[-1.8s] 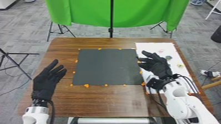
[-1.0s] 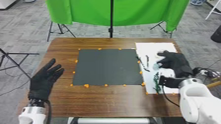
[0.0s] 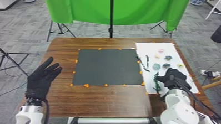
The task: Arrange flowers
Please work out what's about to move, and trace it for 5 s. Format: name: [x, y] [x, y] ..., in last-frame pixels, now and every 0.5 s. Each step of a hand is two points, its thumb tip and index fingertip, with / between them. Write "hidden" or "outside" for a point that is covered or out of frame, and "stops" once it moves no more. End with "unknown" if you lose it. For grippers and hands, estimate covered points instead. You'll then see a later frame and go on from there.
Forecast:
green leafy sprig: [157, 83] [154, 82] [152, 82] [150, 82] hidden hidden hidden [85, 75] stops
left hand: [54, 78]/[62, 69] [52, 78]/[61, 68] [51, 77]/[60, 67] [51, 76]/[60, 66] [52, 73]/[61, 63] [54, 65]/[62, 55] [52, 69]/[60, 59] [50, 74]/[59, 64] [49, 78]/[57, 68] [48, 81]/[56, 71] [48, 81]/[56, 71]
right hand: [156, 78]/[165, 75] [152, 78]/[158, 75] [149, 77]/[152, 74] [131, 73]/[133, 70] [92, 64]/[94, 60] [82, 70]/[84, 67] [82, 69]/[87, 64] [92, 68]/[99, 61] [135, 71]/[142, 66] [178, 73]/[186, 70] [180, 84]/[183, 81]

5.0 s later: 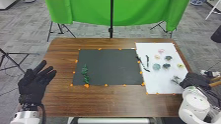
branching sprig with buds: [183, 84] [180, 80] [152, 78] [124, 76] [106, 73] [105, 75] stops
short dark green stem: [148, 61] [148, 61] [148, 61] [148, 61] [148, 61] [148, 61] [148, 61] [148, 61] hidden hidden [142, 62]
left hand: [48, 81]/[56, 71] [47, 81]/[55, 71] [48, 79]/[56, 69] [49, 78]/[57, 68] [50, 76]/[58, 66] [51, 76]/[59, 66] [51, 78]/[59, 68] stops
right hand: [180, 84]/[183, 81] [177, 79]/[181, 76] [151, 76]/[153, 73] [124, 73]/[125, 70] [105, 72]/[107, 68] [103, 73]/[105, 69] [111, 57]/[117, 53] [139, 58]/[145, 55] [140, 62]/[145, 60] [139, 62]/[142, 60] [140, 63]/[142, 60]

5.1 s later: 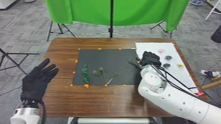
long dark green stem: [138, 66] [139, 66] [130, 72] [124, 76] [124, 78] stops
short dark green stem: [142, 62] [139, 58] [129, 65] [124, 70] [126, 72] [127, 74] [128, 76] stops
right hand: [140, 63]/[143, 60] [139, 58]/[143, 54] [130, 63]/[134, 61] [126, 67]/[130, 65] [128, 68]/[132, 66] [127, 71]/[132, 68] [126, 73]/[133, 70] [136, 63]/[145, 62] [152, 65]/[158, 62] [151, 71]/[157, 66] [151, 70]/[155, 65]

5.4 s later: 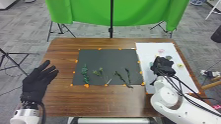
light blue round flower: [153, 65] [109, 58] [75, 68] [78, 74] [78, 79] stops
left hand: [50, 81]/[58, 71] [48, 74]/[57, 65] [50, 64]/[58, 54] [54, 64]/[63, 54] [54, 64]/[63, 54] [52, 69]/[61, 59] [50, 74]/[59, 65] [49, 79]/[57, 69] [49, 79]/[57, 69] [49, 79]/[57, 69] [52, 73]/[60, 63]
right hand: [151, 69]/[154, 64] [111, 62]/[112, 57] [77, 70]/[76, 65] [80, 77]/[79, 71] [82, 79]/[81, 72] [113, 73]/[114, 67] [143, 67]/[147, 62] [167, 64]/[172, 59] [162, 68]/[165, 64] [151, 63]/[154, 59] [106, 55]/[107, 51]

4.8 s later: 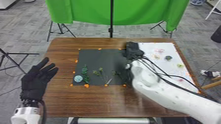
left hand: [50, 78]/[58, 68] [54, 65]/[63, 55] [57, 61]/[65, 51] [57, 62]/[65, 52] [57, 63]/[65, 53] [53, 69]/[61, 59] [49, 78]/[57, 68] [50, 80]/[59, 70] stops
right hand: [123, 55]/[126, 51] [79, 55]/[78, 50] [79, 63]/[78, 58] [80, 65]/[78, 59] [79, 65]/[77, 58] [84, 56]/[84, 49] [127, 39]/[130, 33] [160, 60]/[165, 56] [172, 67]/[178, 63] [171, 63]/[175, 59] [172, 58]/[176, 54]

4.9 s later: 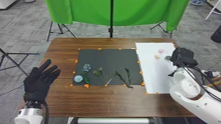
right hand: [171, 60]/[174, 56] [178, 55]/[184, 51] [177, 67]/[182, 63] [168, 64]/[171, 61] [131, 59]/[133, 55] [115, 61]/[116, 57] [105, 66]/[105, 61] [94, 70]/[94, 65] [104, 65]/[106, 58] [148, 56]/[152, 52] [156, 57]/[161, 53]

